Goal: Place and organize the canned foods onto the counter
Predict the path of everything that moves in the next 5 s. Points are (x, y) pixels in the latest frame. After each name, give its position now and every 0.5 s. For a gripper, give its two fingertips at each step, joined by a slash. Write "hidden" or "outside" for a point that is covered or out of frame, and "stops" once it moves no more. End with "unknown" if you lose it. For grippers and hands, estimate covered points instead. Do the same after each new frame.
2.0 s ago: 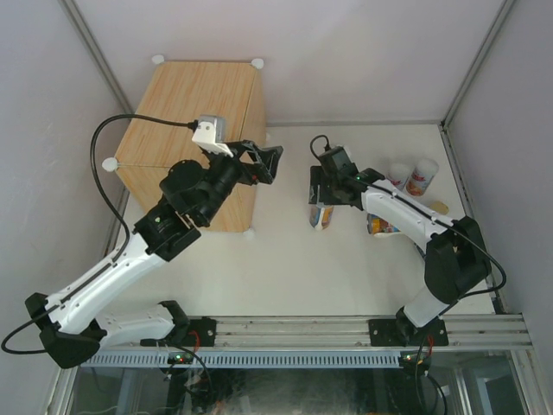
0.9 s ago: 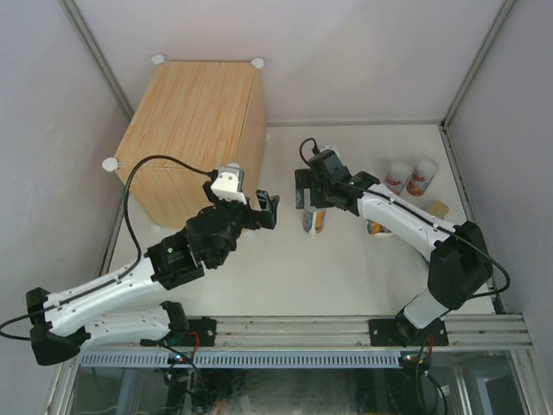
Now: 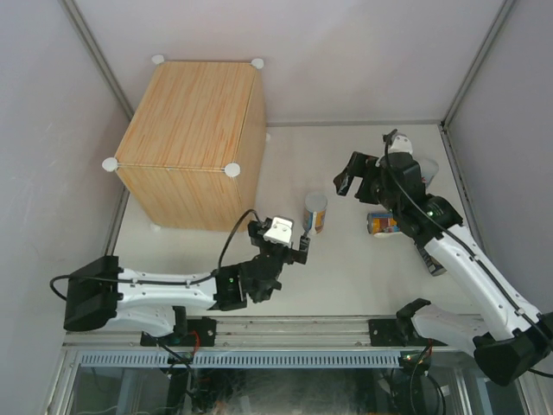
robot's left gripper: (273, 220)/(305, 230) (302, 228)/(331, 244) (298, 217)/(327, 230) (302, 208)/(330, 221) (302, 201)/(329, 213) (304, 200)/(331, 211) (308, 200)/(328, 207) (308, 200)/(328, 207) (307, 201)/(327, 209) (302, 198)/(322, 207) (295, 196)/(316, 207)
robot's right gripper: (336, 179)/(366, 186) (348, 183)/(379, 190) (350, 183)/(379, 190) (348, 181)/(377, 188) (347, 179)/(376, 186) (346, 178)/(375, 185) (347, 178)/(376, 184) (348, 178)/(377, 184) (350, 179)/(379, 185) (351, 179)/(380, 186) (358, 173)/(385, 182)

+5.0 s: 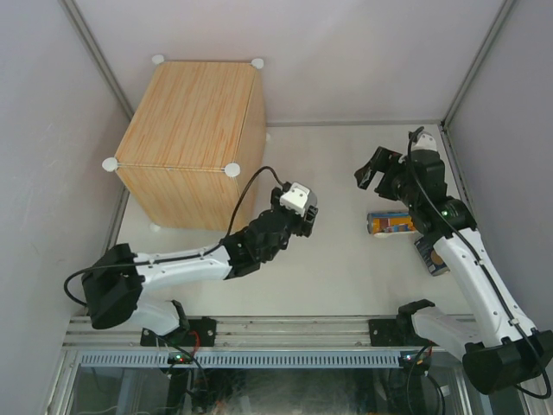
orange and blue can with white spoon: (305, 209) (285, 192) (265, 172) (233, 152) (192, 138) (160, 126) (145, 122) stops
robot's left gripper: (294, 196)/(315, 207) (272, 173)/(297, 183) (254, 154)/(282, 163) (212, 127)/(244, 132) (171, 120)/(205, 118) (128, 118)/(160, 110) (123, 119)/(151, 109) (119, 120)/(145, 109) (117, 118)/(144, 107) stops
robot's right gripper: (358, 173)/(386, 181) (354, 169)/(381, 178) (351, 171)/(378, 179) (345, 173)/(372, 181) (333, 166)/(360, 172) (289, 146)/(317, 149) (244, 141)/(270, 143) (228, 164)/(252, 164) (223, 169)/(245, 172) (221, 170)/(239, 175) (221, 167)/(236, 172)

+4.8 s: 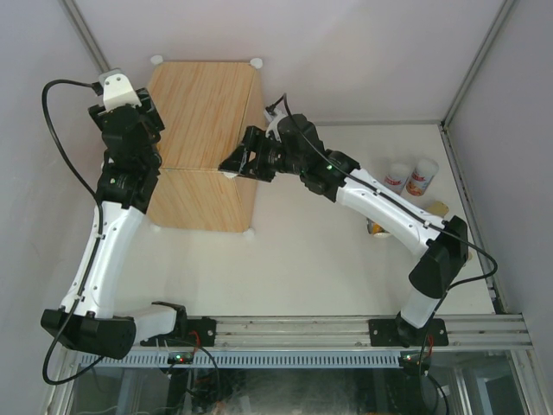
wooden box counter: (197, 145) (197, 145) (194, 146) (196, 147) (205, 151) (223, 156) (243, 160) (263, 166) (278, 174) stops
orange and blue can with white spoon: (143, 120) (143, 120) (143, 120) (144, 121) (148, 123) (159, 126) (185, 131) (208, 136) (222, 139) (225, 136) (234, 133)
robot's left gripper: (114, 117)/(141, 106) (114, 116)/(141, 106) (114, 116)/(141, 106) (114, 116)/(141, 106) (119, 117)/(146, 107) (139, 113)/(167, 106) (174, 113)/(201, 111) (197, 117)/(225, 118) (212, 118)/(239, 121) (215, 116)/(242, 118) (226, 112)/(254, 116)
robot's right gripper: (220, 168)/(236, 173) (222, 168)/(233, 173) (226, 172)/(230, 174) (228, 171)/(232, 173) (242, 174)/(246, 176) (272, 175)/(276, 177) (299, 174)/(302, 177) (336, 183)/(339, 185) (349, 202)/(352, 204) (353, 200)/(362, 205) (359, 194)/(372, 201)

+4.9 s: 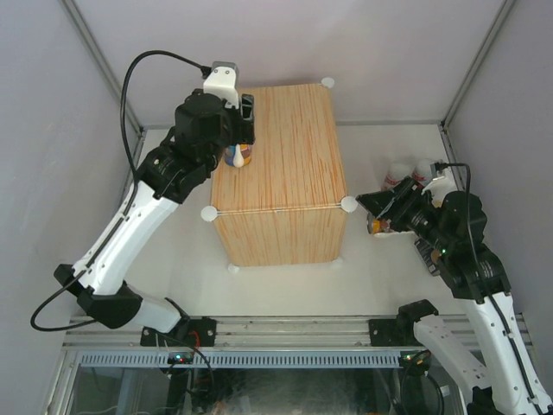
wooden box counter: (280, 174) (280, 174) (280, 174) (280, 174) (280, 174) (280, 174) (280, 174) (279, 175) (280, 171) (281, 164) (281, 160)
orange and blue can with white spoon: (233, 133) (237, 135) (227, 137) (221, 146) (217, 158) (218, 158) (219, 159) (213, 160) (216, 150) (223, 140) (226, 137)
robot's left gripper: (224, 113)/(252, 116) (227, 114)/(255, 118) (215, 114)/(244, 117) (216, 124)/(245, 128) (206, 136)/(235, 139) (206, 136)/(234, 139) (208, 137)/(236, 140) (199, 138)/(228, 141) (201, 129)/(229, 132) (209, 119)/(237, 121) (214, 117)/(240, 119)
robot's right gripper: (359, 196)/(371, 203) (361, 188)/(376, 194) (358, 170)/(374, 172) (324, 188)/(336, 184) (273, 221)/(275, 219) (240, 241)/(241, 240) (220, 246)/(221, 245) (219, 238)/(220, 237) (225, 229)/(225, 228) (232, 219)/(232, 218) (243, 210)/(244, 209)

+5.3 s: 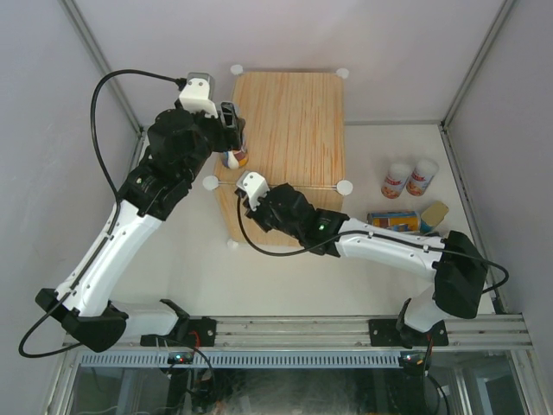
robot's left gripper: (215, 117)/(242, 119) (219, 119)/(245, 122) (219, 120)/(245, 124) (217, 122)/(243, 126) (218, 123)/(245, 127) (218, 121)/(250, 126) (218, 121)/(252, 126) (211, 119)/(247, 124) (201, 114)/(239, 117) (179, 112)/(218, 111) (164, 113)/(204, 108)
robot's right gripper: (250, 206)/(251, 206) (264, 209)/(266, 207) (269, 212)/(273, 207) (276, 216)/(282, 210) (276, 219)/(282, 213) (277, 221)/(284, 214) (278, 221)/(285, 215) (281, 222)/(289, 214) (282, 226)/(292, 216) (284, 232)/(297, 219) (295, 235)/(313, 221)

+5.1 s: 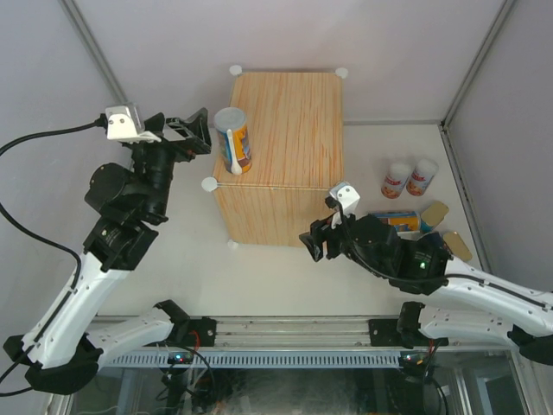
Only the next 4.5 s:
robot's left gripper: (164, 113)/(203, 108) (160, 113)/(199, 108) (158, 112)/(198, 107) (162, 112)/(201, 107) (164, 111)/(203, 107) (161, 110)/(200, 106) (164, 109)/(204, 106) (164, 107)/(204, 105) (161, 105)/(202, 104) (151, 104)/(192, 103)
robot's right gripper: (300, 236)/(319, 223) (326, 244)/(348, 236) (350, 245)/(379, 250) (383, 240)/(404, 263) (395, 223)/(407, 255) (398, 214)/(408, 245) (400, 214)/(410, 244) (396, 213)/(405, 243) stops

